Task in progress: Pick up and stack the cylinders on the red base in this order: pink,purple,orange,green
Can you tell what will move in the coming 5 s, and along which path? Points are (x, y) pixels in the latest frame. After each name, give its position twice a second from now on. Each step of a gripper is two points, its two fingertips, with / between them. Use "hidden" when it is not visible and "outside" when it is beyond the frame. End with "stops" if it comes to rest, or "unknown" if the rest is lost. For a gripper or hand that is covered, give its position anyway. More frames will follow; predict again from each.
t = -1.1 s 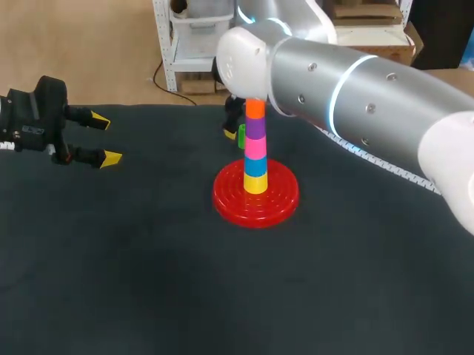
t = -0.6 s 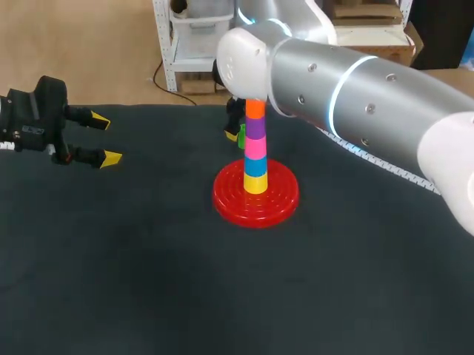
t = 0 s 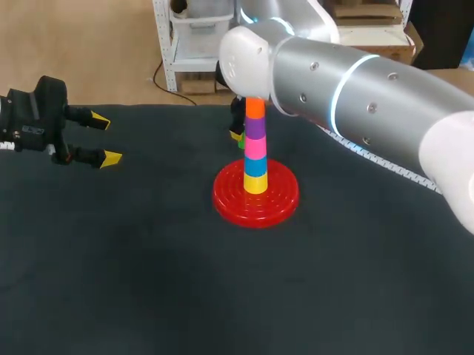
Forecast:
green cylinder: (246, 136) (246, 136) (246, 136) (246, 136) (246, 136) (246, 136) (246, 136) (249, 120) (254, 93) (260, 68) (258, 56)
robot's right gripper: (237, 138)/(252, 122) (237, 142)/(255, 121) (234, 143)/(255, 123) (234, 139)/(260, 122) (234, 140)/(257, 124) (238, 136)/(253, 126) (238, 134)/(250, 126) (240, 126)/(248, 121) (254, 82)/(262, 75) (256, 49)/(266, 41) (247, 49)/(256, 41)

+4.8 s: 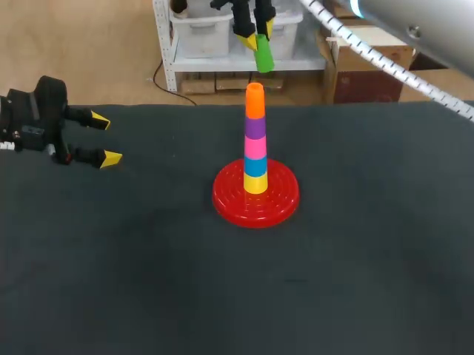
green cylinder: (263, 53) (251, 59) (250, 64) (253, 73) (253, 73) (253, 73) (253, 73) (255, 76) (259, 75) stops
robot's right gripper: (253, 48)/(263, 40) (242, 53)/(251, 46) (241, 59)/(251, 51) (244, 68)/(252, 60) (242, 63)/(250, 55) (241, 63)/(250, 55) (243, 66)/(251, 59) (246, 72)/(254, 64) (251, 70)/(259, 63) (251, 69)/(259, 61) (252, 73)/(260, 65)

